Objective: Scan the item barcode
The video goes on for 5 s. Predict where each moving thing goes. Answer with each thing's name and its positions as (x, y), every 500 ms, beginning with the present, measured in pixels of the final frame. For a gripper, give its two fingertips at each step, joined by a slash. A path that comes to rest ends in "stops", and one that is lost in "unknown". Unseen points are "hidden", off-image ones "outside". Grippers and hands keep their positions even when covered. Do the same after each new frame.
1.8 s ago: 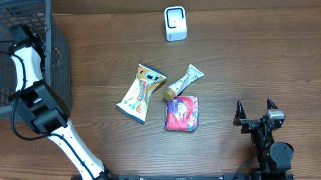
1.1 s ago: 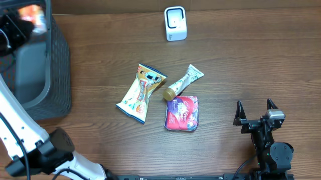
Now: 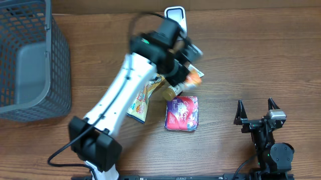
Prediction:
small orange packet: (191, 80) (205, 92) (215, 101) (212, 102) stops
robot's left gripper: (185, 78)/(185, 78) (216, 86)/(217, 87) (207, 89)/(217, 105) (193, 62)/(211, 80) (156, 32)/(181, 50) (153, 37)/(178, 54) (149, 38)/(174, 55) (149, 38)/(174, 55) (148, 39)/(174, 56) stops
robot's right gripper: (240, 101)/(268, 99) (248, 107)/(277, 109) (262, 113)/(294, 113) (239, 110)/(264, 110) (233, 98)/(234, 98) (205, 94)/(205, 94) (209, 99)/(209, 99) (211, 99)/(211, 99) (210, 100)/(210, 100) (210, 101)/(212, 102) (205, 99)/(214, 103)

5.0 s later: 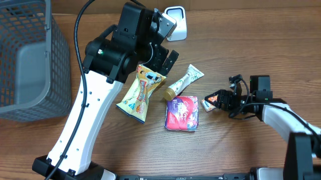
small orange packet: (212, 102) (212, 102) hidden hidden hidden hidden hidden (199, 98) (188, 93) (179, 90) (177, 91)
robot's left gripper: (148, 41)/(173, 57) (137, 22)/(166, 37) (123, 10)/(155, 23) (122, 11)/(154, 24) (122, 13)/(154, 26) (122, 14)/(153, 28) (122, 15)/(153, 28) (114, 13)/(147, 26) (101, 13)/(134, 24) (76, 35)/(110, 35) (76, 35)/(110, 35)
robot's right gripper: (205, 99)/(214, 103) (212, 100)/(232, 99) (201, 108)/(221, 100) (203, 103)/(224, 95) (199, 109)/(218, 100) (201, 107)/(216, 100) (200, 106)/(216, 100) (194, 99)/(209, 97) (186, 87)/(198, 91) (196, 66)/(203, 77) (188, 80)/(206, 81)

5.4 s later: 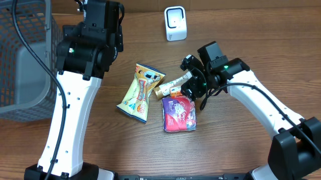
small orange packet: (177, 91) (177, 91) (177, 91) (177, 91) (176, 91) (173, 85) (173, 69) (180, 56) (180, 51) (177, 43) (183, 22)
robot's right gripper: (182, 93)/(196, 80) (180, 91)/(191, 71) (181, 91)/(186, 70) (180, 96)/(182, 78) (180, 96)/(182, 84) (178, 86)/(178, 86) (182, 60)/(182, 60) (184, 58)/(184, 58) (189, 57)/(189, 57) (183, 44)/(183, 44) (196, 19)/(196, 19)

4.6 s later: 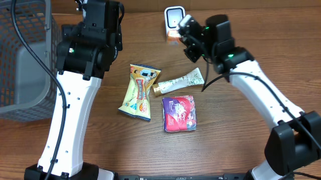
small orange packet: (174, 37) (185, 18) (185, 13) (180, 18) (179, 23) (180, 22) (229, 17) hidden hidden hidden hidden
robot's left gripper: (72, 35)/(106, 34) (72, 34)/(106, 33) (72, 34)/(106, 33) (77, 37)/(109, 36) (80, 37)/(111, 37) (80, 37)/(111, 37) (80, 38)/(111, 38) (80, 38)/(111, 38) (82, 38)/(114, 38) (83, 38)/(114, 38) (67, 42)/(101, 39)
robot's right gripper: (182, 38)/(182, 38) (195, 17)/(195, 17) (190, 19)/(190, 19) (184, 20)/(184, 20) (183, 23)/(183, 23) (185, 22)/(185, 22) (235, 23)/(235, 23) (317, 74)/(317, 74) (304, 78)/outside (227, 51)/(249, 61) (196, 90)/(216, 97)

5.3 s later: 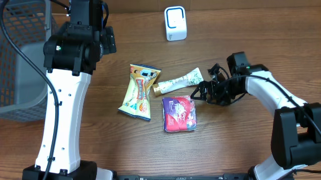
pink and purple pack: (179, 114) (179, 114) (180, 113) (195, 100) (217, 78) (228, 66) (220, 73) (208, 82) (207, 85) stops
robot's right gripper: (191, 98)/(207, 102) (180, 99)/(194, 99) (184, 106)/(184, 106) (210, 82)/(210, 82) (228, 69)/(228, 69) (223, 57)/(223, 57) (214, 68)/(214, 67) (194, 90)/(200, 73) (159, 113)/(171, 96) (154, 110)/(178, 111) (185, 58)/(204, 74)

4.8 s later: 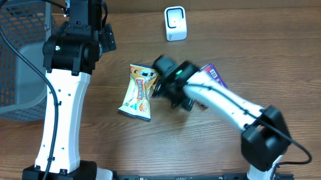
pink and purple pack: (207, 85) (207, 85) (207, 85) (207, 85) (207, 85) (205, 86) (202, 87) (202, 89) (206, 92) (226, 109) (230, 113)
robot's left gripper: (69, 43)/(101, 37) (69, 43)/(102, 36) (69, 37)/(101, 29) (69, 37)/(101, 29) (63, 40)/(96, 33) (62, 41)/(95, 34) (62, 43)/(95, 35) (62, 43)/(94, 36) (62, 43)/(94, 36) (64, 43)/(97, 36) (65, 43)/(97, 36)
robot's right gripper: (161, 93)/(184, 104) outside/(305, 10) outside (253, 73)/(263, 82) (226, 84)/(236, 89) (223, 86)/(229, 89) (212, 93)/(214, 95) (213, 94)/(213, 94) (219, 86)/(219, 86) (222, 88)/(226, 89) (227, 83)/(241, 92)

